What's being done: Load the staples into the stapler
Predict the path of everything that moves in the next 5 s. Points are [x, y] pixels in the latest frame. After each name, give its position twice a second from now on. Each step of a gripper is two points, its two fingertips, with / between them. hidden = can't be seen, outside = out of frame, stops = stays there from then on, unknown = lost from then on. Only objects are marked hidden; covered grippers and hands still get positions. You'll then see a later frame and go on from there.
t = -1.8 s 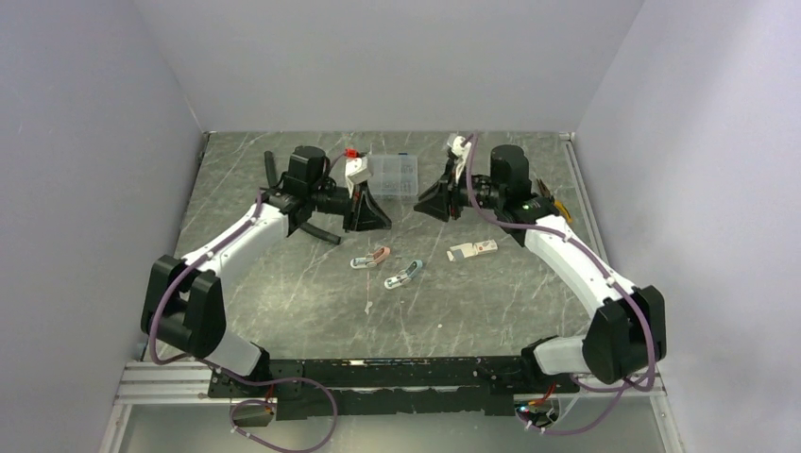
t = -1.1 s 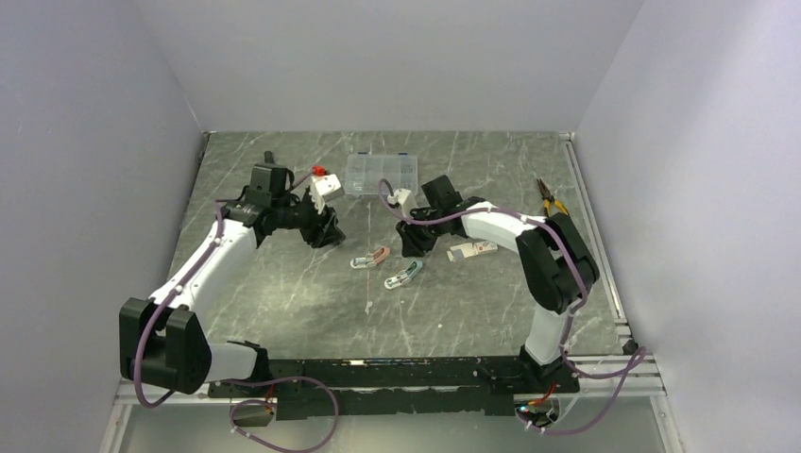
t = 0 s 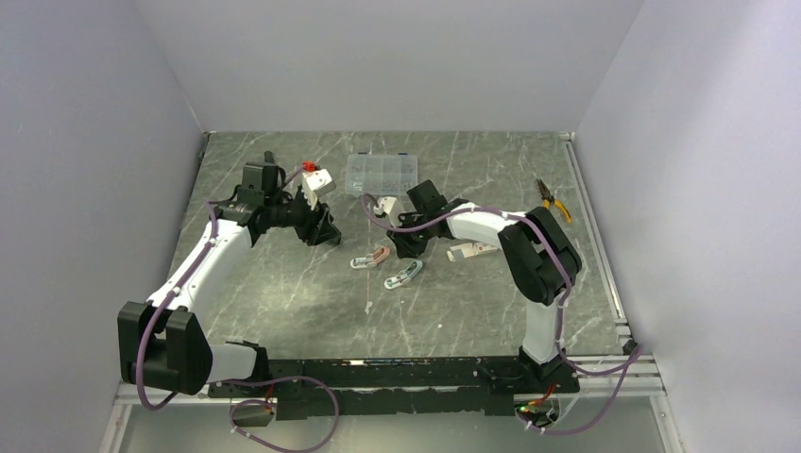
robot's left gripper: [333, 220]/[341, 234] [333, 220]/[340, 233] [334, 217]/[342, 230] [353, 207]/[358, 218] [387, 198]/[387, 209] [388, 210]/[388, 220] [390, 211]/[390, 219] [392, 212]/[391, 218] stops
robot's right gripper: [398, 256]/[400, 252] [398, 254]/[398, 253] [399, 250]/[399, 250] [404, 213]/[404, 213] [389, 204]/[389, 204] [390, 211]/[390, 211] stops

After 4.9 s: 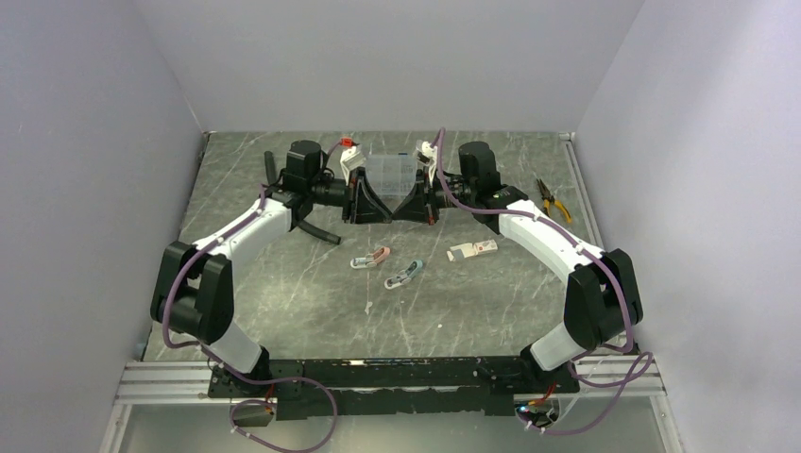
small staple strip: hidden hidden [396, 218] [400, 214] [404, 206] stops
robot's left gripper: [392, 216]/[392, 220] [392, 218]/[392, 219] [393, 218]/[393, 219] [397, 212]/[397, 211] [401, 206]/[402, 204] [407, 205]/[407, 204] [408, 206]/[409, 204] [409, 205]/[409, 203] [409, 205]/[409, 203] [408, 208]/[409, 202] [388, 210]/[394, 199]
robot's right gripper: [392, 215]/[392, 215] [393, 216]/[393, 215] [399, 218]/[402, 209] [417, 214]/[419, 204] [415, 212]/[418, 202] [411, 208]/[414, 199] [411, 207]/[413, 202] [411, 207]/[413, 202] [411, 205]/[412, 204] stops

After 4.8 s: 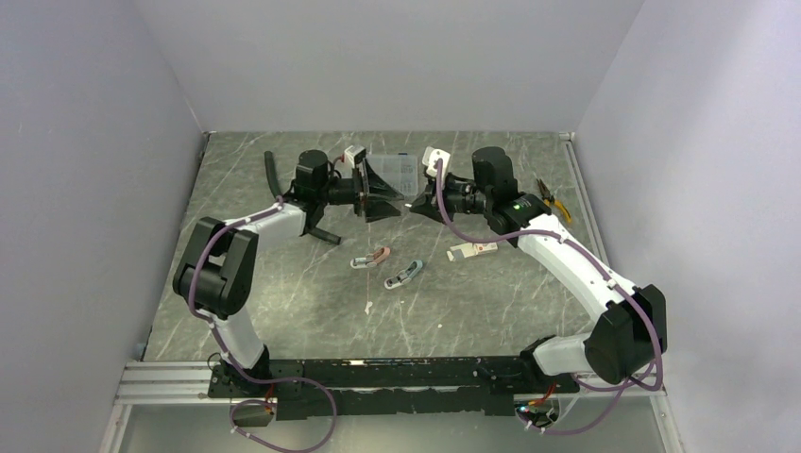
robot's left gripper: [399, 212]/[403, 198] [332, 187]/[351, 188] [278, 190]/[304, 191] [273, 190]/[300, 192] [275, 190]/[302, 193] [277, 192]/[303, 194] [278, 192]/[304, 194] [280, 192]/[306, 194] [280, 194]/[306, 197] [292, 203]/[314, 212] [305, 210]/[321, 223]
robot's right gripper: [410, 208]/[411, 206] [387, 242]/[387, 241] [357, 246]/[358, 246] [352, 254]/[353, 254] [356, 257]/[357, 257] [359, 254]/[360, 255] [360, 255]/[361, 255] [359, 259]/[360, 260] [358, 260]/[358, 260] [358, 257]/[359, 258] [360, 253]/[361, 253]

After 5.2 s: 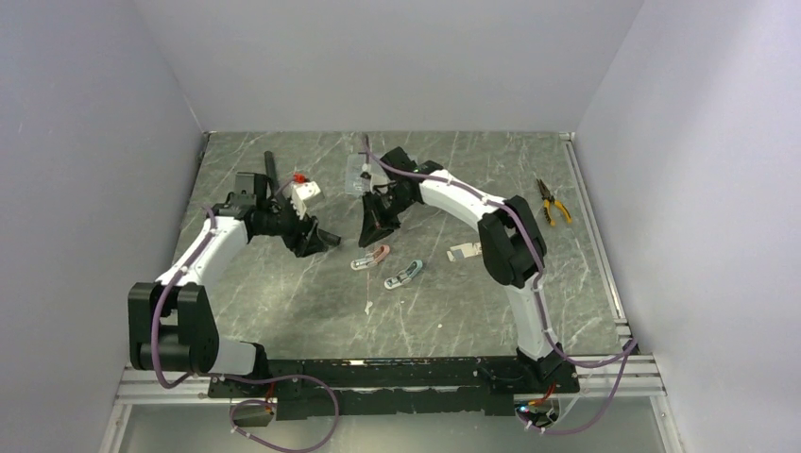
pink and white stapler: [370, 259] [370, 259] [369, 262] [369, 261] [370, 259] [370, 258] [370, 258] [370, 258] [370, 261] [369, 276] [374, 289]
robot's left gripper: [319, 230]/[328, 247] [351, 252]/[354, 272] [360, 260]/[362, 278] [357, 265]/[360, 284] [315, 233]/[328, 253] [278, 226]/[297, 237] [319, 236]/[331, 252] [363, 247]/[374, 265] [373, 259]/[378, 267] [375, 277]/[377, 285] [376, 281]/[380, 306]
robot's right gripper: [361, 245]/[362, 245] [397, 209]/[398, 210] [404, 209]/[405, 209] [403, 210]/[404, 210] [369, 234]/[369, 234] [365, 250]/[365, 249] [378, 251]/[378, 251] [430, 231]/[431, 230] [441, 233]/[441, 233] [443, 234]/[443, 233] [436, 230]/[437, 229]

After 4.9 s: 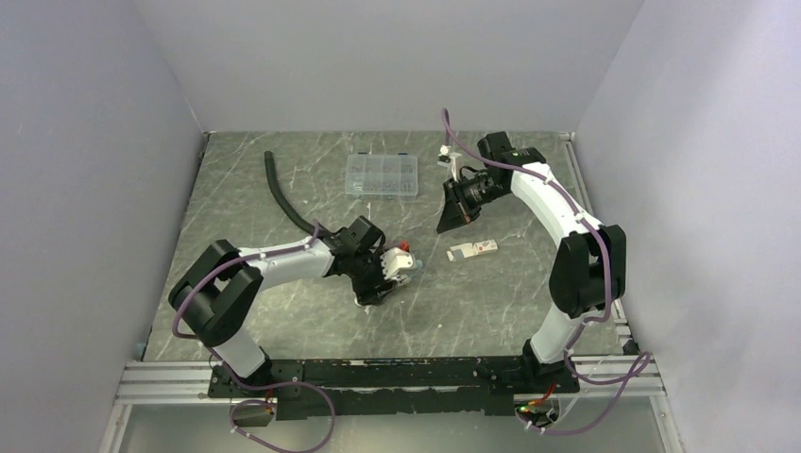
robot's left gripper: [377, 284]/[380, 303] [358, 256]/[364, 287] [296, 231]/[314, 256] [289, 224]/[311, 245] [283, 222]/[308, 240] [282, 221]/[307, 240] [282, 221]/[307, 240] [281, 221]/[307, 239] [282, 217]/[307, 236] stops
robot's right gripper: [438, 230]/[438, 230] [402, 248]/[403, 248] [362, 266]/[362, 265] [355, 284]/[356, 284] [359, 290]/[359, 290] stops

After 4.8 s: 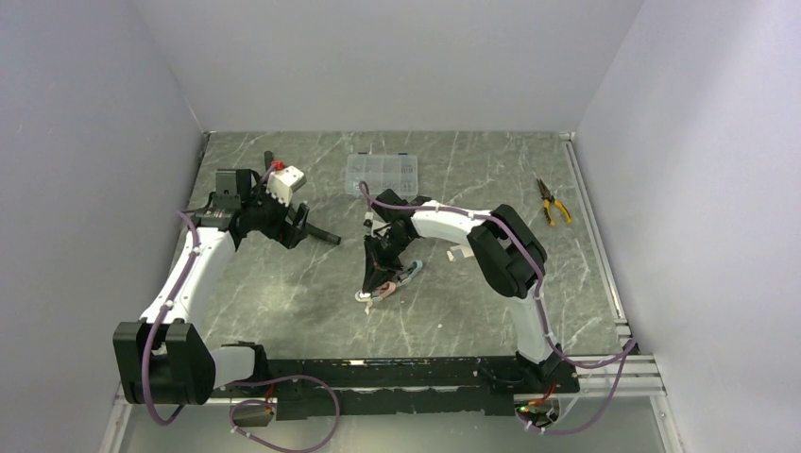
pink and white stapler: [376, 293] [376, 293] [376, 293] [376, 293] [376, 293] [376, 292] [370, 287] [363, 283] [352, 282] stops
robot's left gripper: [281, 214]/[307, 233] [282, 216]/[307, 235] [289, 216]/[311, 237] [347, 237]/[349, 268] [402, 269]/[381, 296] [399, 285]/[379, 301] [392, 290]/[388, 294] [371, 268]/[371, 275] [353, 259]/[359, 265] [352, 248]/[359, 266] [364, 246]/[357, 265]
robot's right gripper: [365, 290]/[366, 291] [363, 289]/[364, 290] [357, 279]/[358, 279] [406, 222]/[407, 222] [452, 214]/[453, 214] [455, 217]/[456, 217] stops

